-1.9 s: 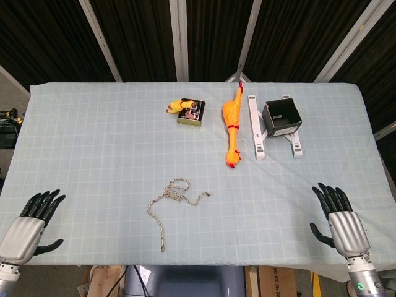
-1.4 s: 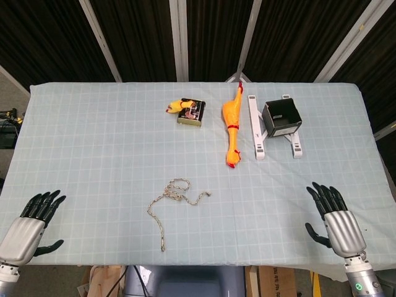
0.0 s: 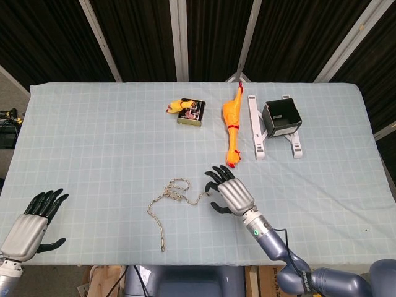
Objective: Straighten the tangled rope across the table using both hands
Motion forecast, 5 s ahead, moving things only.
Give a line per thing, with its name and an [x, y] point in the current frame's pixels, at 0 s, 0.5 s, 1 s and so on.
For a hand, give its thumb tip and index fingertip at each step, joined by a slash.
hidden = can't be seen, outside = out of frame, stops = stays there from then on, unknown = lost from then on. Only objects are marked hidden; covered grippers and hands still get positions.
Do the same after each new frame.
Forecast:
right hand: [211, 203]/[206, 191] [207, 203]/[203, 193] [204, 203]/[201, 195] [201, 203]/[198, 195] [199, 202]/[197, 195] [197, 202]/[196, 196] [198, 202]/[196, 197] [199, 202]/[197, 197] [198, 202]/[198, 198] [199, 202]/[199, 199] [204, 200]/[203, 197]

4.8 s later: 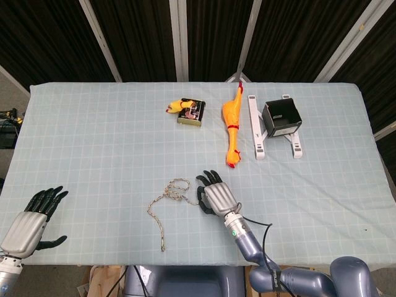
braided rope: [173, 198] [177, 198] [181, 199] [182, 199] [183, 199] [184, 200] stops
left hand: [66, 236]/[68, 191] [67, 237]/[68, 192] [71, 237]/[77, 196] [99, 231]/[112, 209] [132, 227]/[146, 219] [153, 225]/[164, 222] [159, 225]/[170, 223] [162, 225]/[173, 221] [164, 225]/[175, 221] stops
right hand: [200, 202]/[199, 199] [209, 197]/[209, 195] [214, 198]/[214, 196] [214, 199]/[214, 197] [216, 198]/[216, 196] [218, 196]/[218, 193] [220, 195]/[219, 192] stops

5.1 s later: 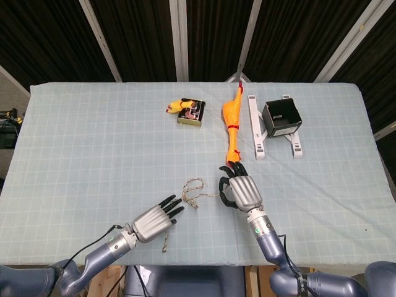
braided rope: [187, 200] [191, 198] [185, 195] [179, 191] [179, 192] [179, 192] [180, 191] [182, 193] [187, 193] [187, 194] [185, 196]
left hand: [166, 225]/[174, 222] [156, 219]/[164, 215] [124, 202]/[127, 199] [94, 195]/[95, 191] [82, 195]/[83, 191] [79, 197]/[80, 192] [76, 198]/[77, 193] [81, 199]/[82, 194] [89, 198]/[92, 194] [86, 201]/[93, 191] [77, 205]/[91, 183]
right hand: [222, 193]/[221, 191] [228, 188]/[228, 186] [242, 187]/[242, 185] [261, 186]/[261, 183] [278, 184]/[278, 181] [289, 184]/[289, 182] [294, 184]/[294, 182] [295, 187]/[295, 184] [296, 188]/[297, 186] [297, 190]/[297, 181] [298, 192]/[297, 169]

